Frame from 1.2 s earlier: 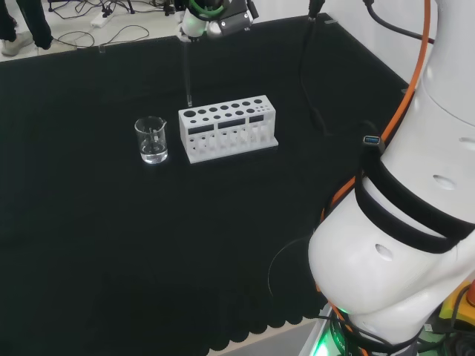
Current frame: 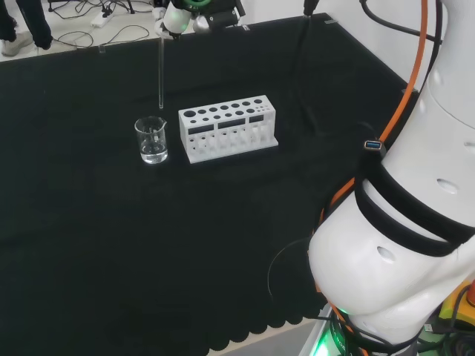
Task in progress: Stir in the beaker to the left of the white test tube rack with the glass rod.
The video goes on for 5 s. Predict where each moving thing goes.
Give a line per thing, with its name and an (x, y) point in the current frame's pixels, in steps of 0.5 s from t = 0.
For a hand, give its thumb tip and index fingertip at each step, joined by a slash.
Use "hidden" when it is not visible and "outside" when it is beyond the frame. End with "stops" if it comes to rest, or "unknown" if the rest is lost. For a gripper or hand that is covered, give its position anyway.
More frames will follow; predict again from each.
clear glass rod: (161, 70) (152, 78) (146, 86) (148, 91) (155, 98) (153, 108) (148, 114) (148, 112) (149, 109) (154, 109) (147, 113)
white and black robot hand: (165, 36)/(158, 31) (154, 44)/(148, 39) (148, 51)/(141, 46) (150, 56)/(144, 51) (156, 64)/(150, 59) (153, 75)/(147, 70) (147, 82)/(140, 77) (148, 79)/(142, 74) (149, 76)/(143, 70) (154, 76)/(148, 71) (146, 81)/(140, 75)

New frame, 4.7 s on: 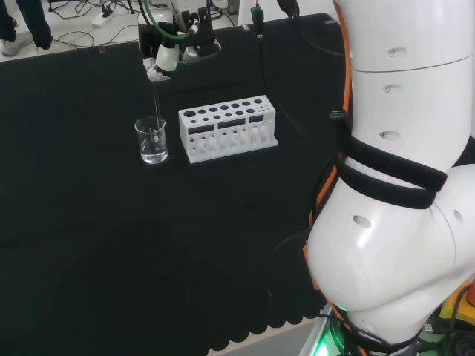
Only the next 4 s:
clear glass rod: (157, 111) (140, 114) (136, 107) (151, 104) (150, 107) (147, 109) (148, 102) (153, 99) (160, 102)
white and black robot hand: (157, 78)/(151, 73) (140, 82)/(133, 77) (134, 74)/(128, 69) (152, 70)/(146, 65) (151, 73)/(145, 69) (148, 76)/(142, 71) (150, 68)/(144, 64) (156, 66)/(151, 61) (164, 68)/(158, 63)

